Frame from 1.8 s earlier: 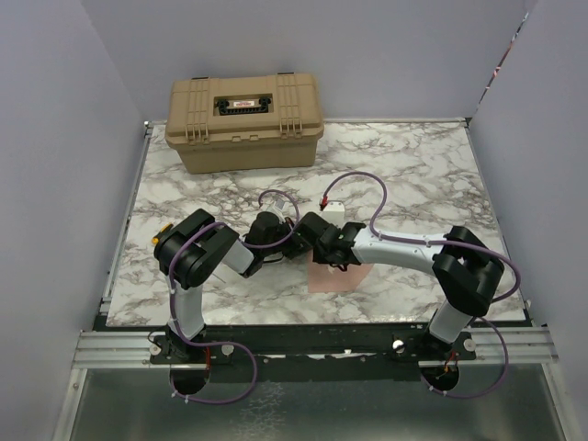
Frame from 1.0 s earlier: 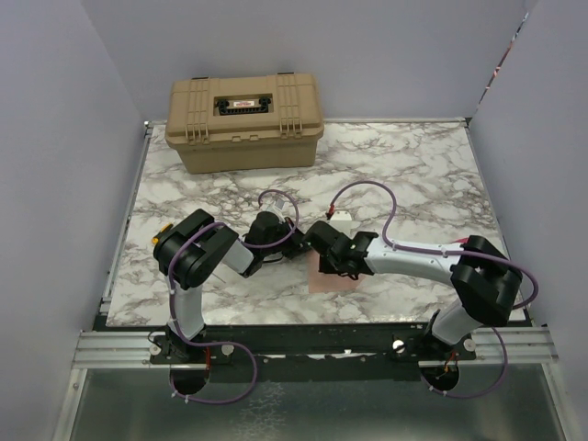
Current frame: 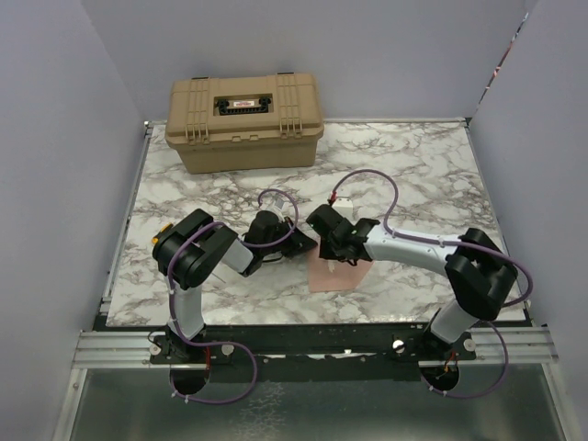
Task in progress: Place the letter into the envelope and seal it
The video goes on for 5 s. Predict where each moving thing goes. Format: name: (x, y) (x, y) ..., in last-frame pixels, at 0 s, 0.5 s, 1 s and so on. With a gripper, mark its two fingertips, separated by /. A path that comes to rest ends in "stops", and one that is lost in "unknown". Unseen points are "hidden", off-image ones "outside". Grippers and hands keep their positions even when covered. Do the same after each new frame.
green and white glue stick: hidden (369, 247) (372, 242) (378, 244) (382, 244) (383, 244) hidden hidden hidden hidden hidden
robot's left gripper: (314, 243)/(314, 243) (314, 242)/(314, 242) (314, 242)/(314, 242) (311, 244)/(311, 244) (310, 243)/(312, 242) (313, 254)/(316, 253) (310, 260)/(310, 260) stops
robot's right gripper: (324, 250)/(330, 251) (357, 244)/(361, 246) (373, 238)/(375, 242) (372, 237)/(377, 250) (373, 233)/(381, 250) (368, 245)/(381, 261) (354, 247)/(366, 261) (345, 244)/(355, 255) (328, 248)/(339, 257) (324, 249)/(333, 258) (325, 250)/(331, 253)

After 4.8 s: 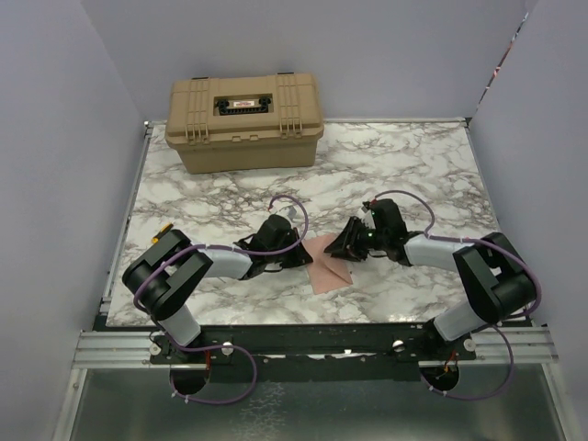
robot's right gripper: (325, 250)/(331, 254) (321, 256)/(327, 258) (316, 257)/(322, 258) (320, 258)/(322, 258) (317, 260)/(320, 259) (315, 264)/(318, 263) (320, 269)/(322, 269) (325, 274)/(328, 273) (313, 261)/(315, 261) (315, 266)/(317, 265) (327, 268)/(329, 267)

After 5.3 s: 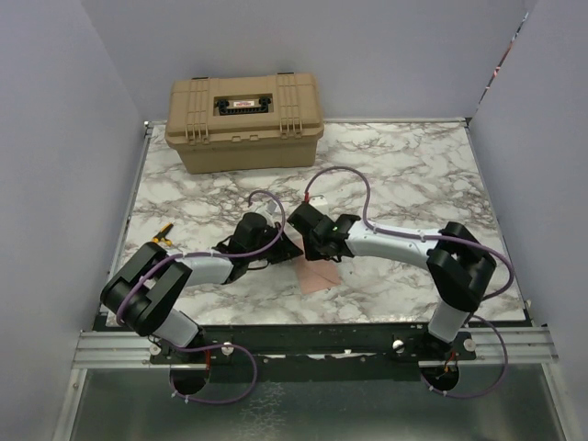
robot's left gripper: (303, 252)/(303, 252) (296, 258)/(296, 258) (296, 257)/(296, 257) (296, 256)/(296, 256) (296, 255)/(296, 255) (296, 255)/(296, 255) (296, 255)/(296, 255) (299, 253)/(299, 253) (306, 263)/(306, 263) stops
robot's right gripper: (311, 254)/(313, 253) (306, 258)/(308, 258) (304, 261)/(307, 260) (303, 263)/(307, 261) (308, 267)/(309, 266) (321, 274)/(322, 274) (307, 254)/(308, 254) (307, 257)/(308, 257) (308, 257)/(308, 257) (311, 254)/(312, 254) (323, 239)/(323, 239)

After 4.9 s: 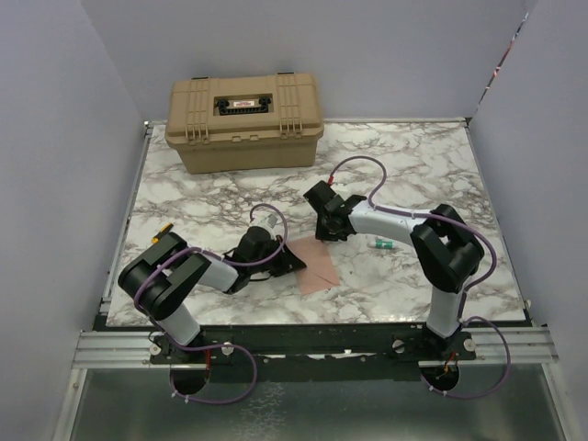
green and white glue stick: (383, 244) hidden hidden hidden hidden hidden (383, 244) (383, 244) (383, 244) (384, 246) (372, 237)
robot's left gripper: (304, 265)/(304, 265) (302, 264)/(302, 264) (302, 264)/(302, 264) (300, 262)/(300, 262) (299, 261)/(299, 261) (297, 235)/(297, 235) (285, 231)/(297, 229) (283, 231)/(298, 229) (283, 232)/(299, 229) stops
robot's right gripper: (323, 238)/(323, 238) (314, 253)/(314, 253) (312, 266)/(313, 266) (311, 275)/(312, 274) (315, 289)/(317, 288) (340, 242)/(348, 243) (384, 235)/(396, 241) (398, 242)/(411, 250) (393, 237)/(402, 247) (389, 242)/(394, 250) (392, 244)/(393, 245)

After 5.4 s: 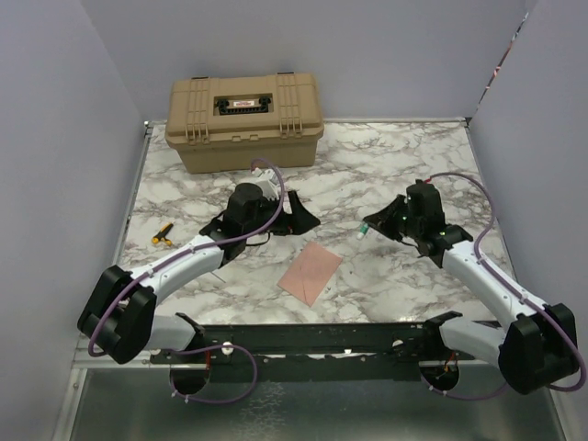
green and white glue stick: (363, 230) (340, 207) (340, 209) (339, 214) (338, 218) (334, 209) (334, 202) (332, 199) (325, 196) (322, 198) (322, 201)
robot's left gripper: (300, 221)/(319, 221) (331, 216)/(345, 218) (343, 216)/(346, 216) (344, 221)/(345, 222) (343, 228)/(344, 229) (337, 220)/(339, 221) (339, 211)/(340, 212) (340, 211)/(341, 212) (328, 205)/(330, 206) (327, 206)/(329, 207) (328, 211)/(330, 212)
robot's right gripper: (368, 221)/(369, 222) (338, 202)/(339, 202) (337, 207)/(338, 207) (340, 206)/(343, 206) (338, 209)/(342, 208) (336, 201)/(337, 201) (336, 193)/(336, 192) (330, 193)/(331, 190) (325, 172)/(336, 174) (317, 187)/(326, 188) (318, 193)/(325, 193)

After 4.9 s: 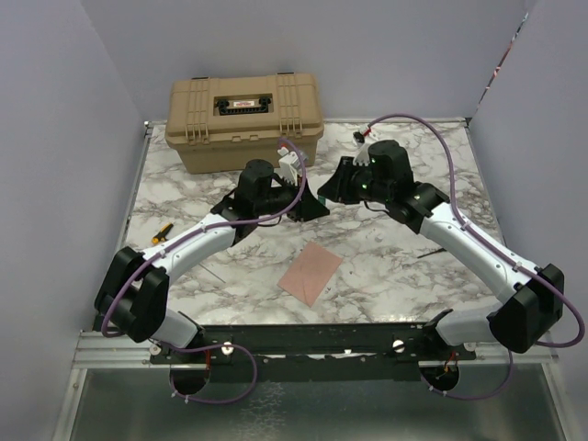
green and white glue stick: (322, 200) (323, 204) (331, 230) (321, 204) (318, 199) (319, 198) (318, 198) (318, 200) (317, 217) (314, 219) (312, 204)
robot's left gripper: (327, 210)/(329, 211) (329, 213)/(330, 214) (335, 232)/(335, 234) (326, 213)/(328, 214) (324, 206)/(326, 208) (326, 204)/(327, 205) (326, 204)/(328, 205) (325, 205)/(327, 206) (324, 219)/(324, 221) (321, 220)/(321, 223) (318, 205)/(319, 207)
robot's right gripper: (319, 191)/(325, 191) (321, 194)/(322, 193) (326, 218)/(326, 216) (325, 180)/(342, 171) (314, 178)/(330, 177) (312, 184)/(321, 183) (309, 187)/(319, 185) (314, 187)/(316, 186) (312, 203)/(312, 202) (307, 210)/(312, 195) (306, 190)/(310, 188)

